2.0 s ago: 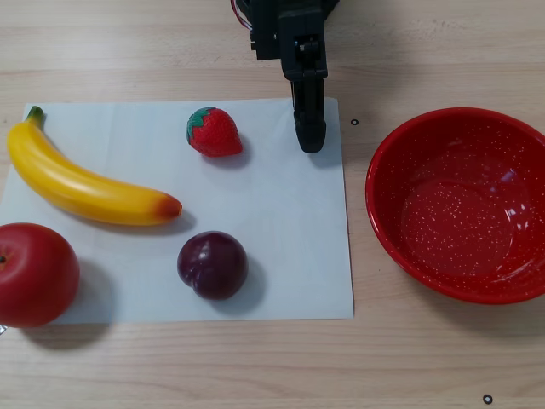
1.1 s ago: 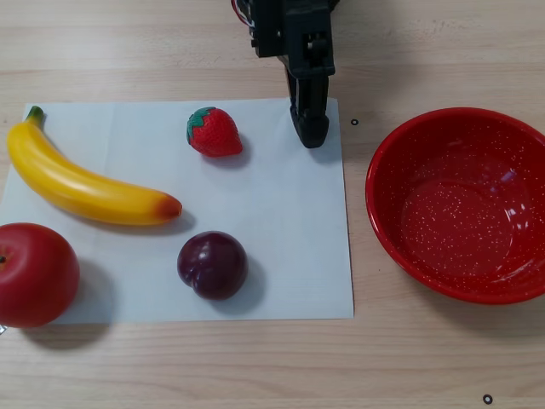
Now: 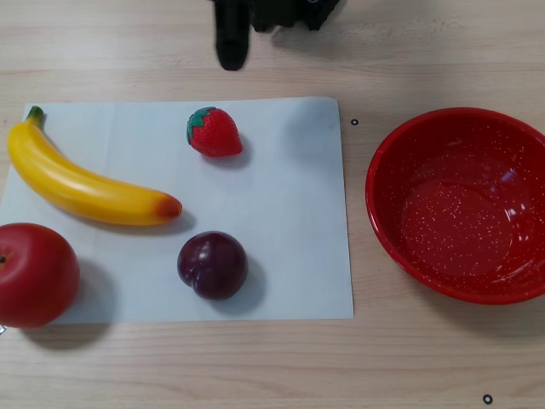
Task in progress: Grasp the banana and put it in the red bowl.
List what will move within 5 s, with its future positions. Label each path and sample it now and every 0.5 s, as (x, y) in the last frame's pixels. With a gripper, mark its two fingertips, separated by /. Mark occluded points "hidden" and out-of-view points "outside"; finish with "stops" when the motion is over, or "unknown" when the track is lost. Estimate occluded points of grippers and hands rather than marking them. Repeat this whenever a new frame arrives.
yellow banana: (83, 187) (83, 187) (83, 187) (83, 187) (83, 187) (83, 187) (83, 187) (87, 168) (85, 164) (74, 162) (62, 126)
red strawberry: (214, 133) (214, 133) (214, 133) (214, 133) (214, 133) (214, 133) (214, 133) (217, 129) (225, 114) (228, 114) (210, 131)
black robot gripper: (232, 67)/(232, 60) (146, 72)/(151, 62) (118, 105)/(125, 84) (89, 138)/(100, 105) (61, 171)/(74, 126) (55, 188)/(72, 127) (49, 205)/(70, 128) (67, 201)/(80, 140) (65, 200)/(79, 142) (49, 197)/(67, 140) (34, 159)/(59, 103)

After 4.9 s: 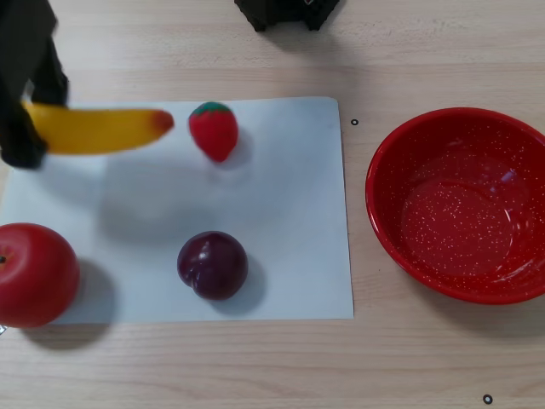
yellow banana: (58, 129) (77, 113) (184, 100) (349, 89) (440, 120) (481, 171) (502, 201) (485, 179) stops
red strawberry: (213, 131) (199, 128) (190, 130) (185, 135) (181, 137) stops
black robot gripper: (26, 161)/(53, 104) (69, 152)/(84, 97) (199, 137)/(190, 86) (387, 118)/(346, 73) (489, 141)/(431, 103) (509, 162)/(437, 126) (483, 144)/(424, 114) (427, 105)/(406, 92) (352, 76)/(338, 67) (324, 126)/(313, 117) (318, 161)/(310, 150)

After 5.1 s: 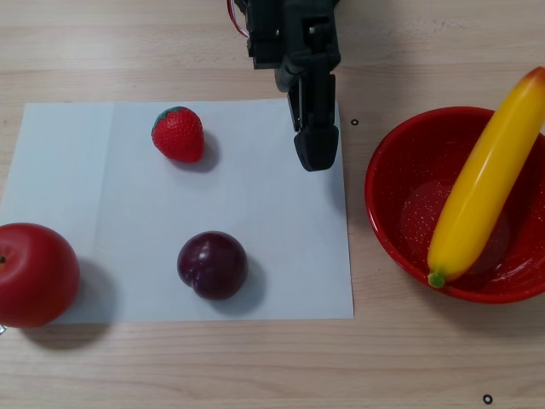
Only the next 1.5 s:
black robot gripper: (318, 166)/(310, 155) (313, 153)/(308, 146) stops

